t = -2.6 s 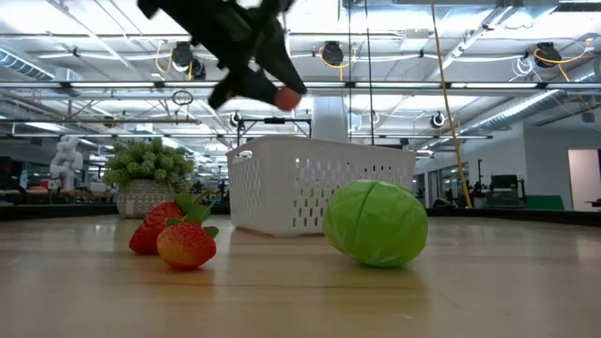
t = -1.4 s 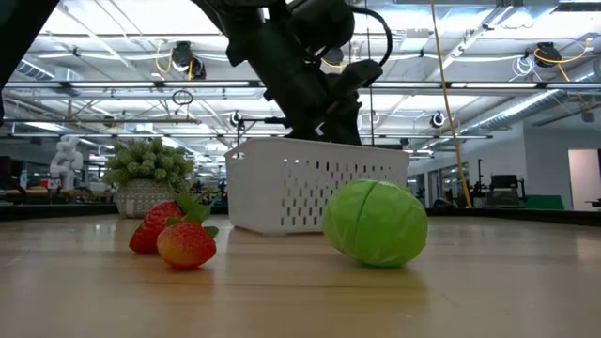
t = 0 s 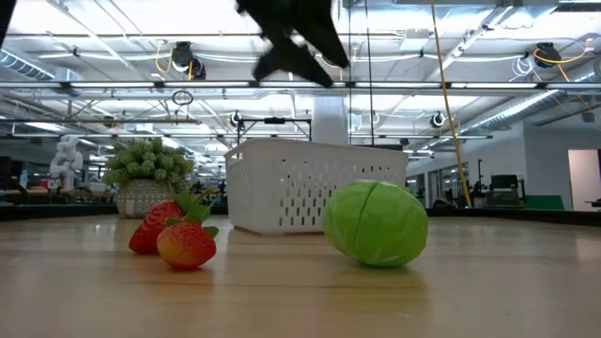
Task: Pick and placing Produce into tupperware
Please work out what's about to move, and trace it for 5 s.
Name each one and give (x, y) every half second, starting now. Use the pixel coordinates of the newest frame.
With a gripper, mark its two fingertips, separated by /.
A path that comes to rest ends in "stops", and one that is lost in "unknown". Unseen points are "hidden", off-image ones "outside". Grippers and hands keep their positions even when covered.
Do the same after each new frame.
robot's left gripper: (336, 86)/(350, 69) (216, 66)/(229, 52) (142, 62)/(151, 61) (97, 45)/(101, 40) (42, 94)/(39, 89) (36, 89)/(30, 83) (45, 83)/(38, 75) stops
robot's right gripper: outside outside outside outside outside (363, 3)/(371, 28) outside/(362, 3) (395, 29)/(412, 76) (375, 12)/(398, 75) (374, 51)/(399, 114) (374, 69)/(402, 137)

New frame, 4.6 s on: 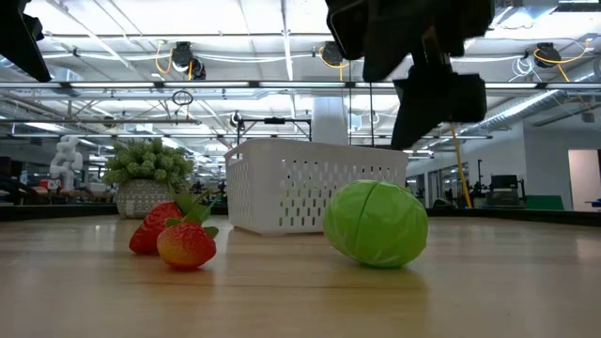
robot's left gripper: (46, 83)/(40, 75) (43, 78)/(35, 68) (38, 61)/(24, 45) (38, 63)/(24, 47) (37, 62)/(23, 47) (37, 62)/(23, 47) (36, 62)/(21, 46) (35, 62)/(21, 46) (37, 58)/(21, 41) outside (125, 46)/(101, 15)
robot's right gripper: (375, 60)/(402, 124) (372, 59)/(399, 131) (376, 58)/(401, 132) outside/(335, 7) outside/(367, 29) (392, 87)/(419, 139) (361, 38)/(393, 102) outside outside outside outside

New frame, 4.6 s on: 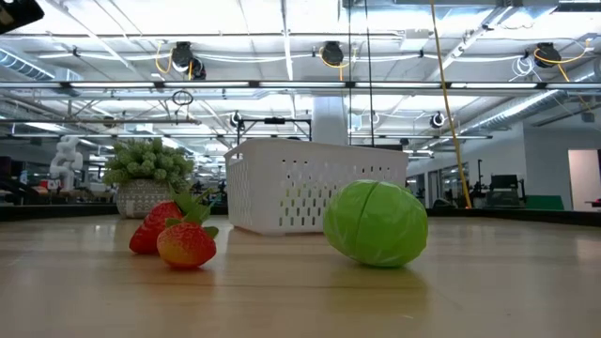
green toy cabbage: (376, 223) (376, 223) (376, 223) (376, 223) (374, 223) (373, 223) (373, 223) (372, 223) (373, 222) (379, 137) (328, 96)
robot's left gripper: outside (164, 55)/(144, 28) (258, 109)/(246, 92) (299, 99)/(288, 76) (334, 159)/(324, 117) (362, 155)/(365, 94) (369, 228)/(376, 217) (375, 247)/(381, 255) (377, 247)/(382, 253) (382, 174)/(387, 168) (315, 113)/(312, 112)

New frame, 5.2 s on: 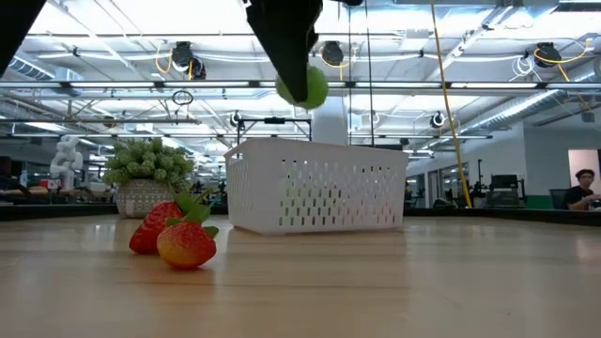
green toy cabbage: (301, 86) (307, 83) (299, 179) (308, 197) stops
robot's left gripper: (303, 105)/(300, 103) (307, 96)/(310, 87) (296, 174)/(297, 168) (306, 188)/(307, 185) (317, 185)/(318, 183) (316, 182)/(315, 178) (255, 24)/outside outside (164, 133)/(108, 117) (184, 208)/(164, 214) (183, 232)/(164, 244)

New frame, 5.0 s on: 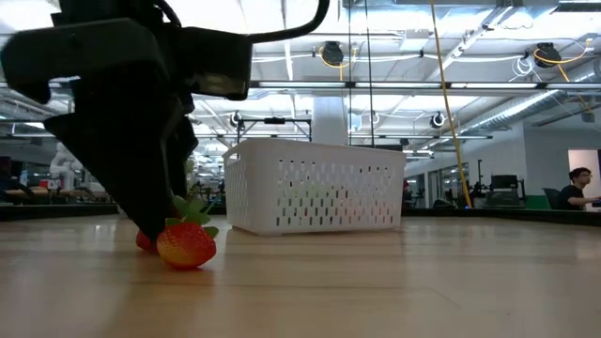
red strawberry: (166, 226) (166, 226) (167, 226) (168, 225) (161, 223) hidden hidden hidden hidden (293, 207) (293, 208)
robot's left gripper: (183, 232)/(164, 244) (187, 231)/(168, 243) (185, 232)/(172, 241) (184, 233)/(177, 238) (178, 212)/(170, 212) (249, 66)/(252, 49) (289, 141)/(296, 129) (287, 170)/(295, 162) (291, 193)/(299, 186) (299, 188)/(307, 178) (309, 162)/(322, 144)

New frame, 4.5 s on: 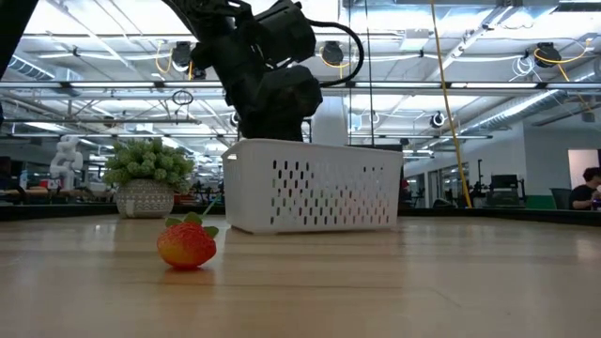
red-yellow strawberry: (187, 243) (187, 243) (187, 243) (187, 243) (187, 243) (187, 243) (187, 243) (187, 243) (187, 243) (175, 241) (173, 241)
robot's left gripper: (299, 188)/(307, 178) (309, 162)/(322, 144) (249, 87)/(261, 57) (233, 122)/(280, 83) (219, 179)/(293, 135) (172, 196)/(242, 166) (178, 246)/(248, 227) (163, 264)/(235, 248) (147, 269)/(222, 253) (154, 269)/(198, 261) (169, 263)/(197, 257)

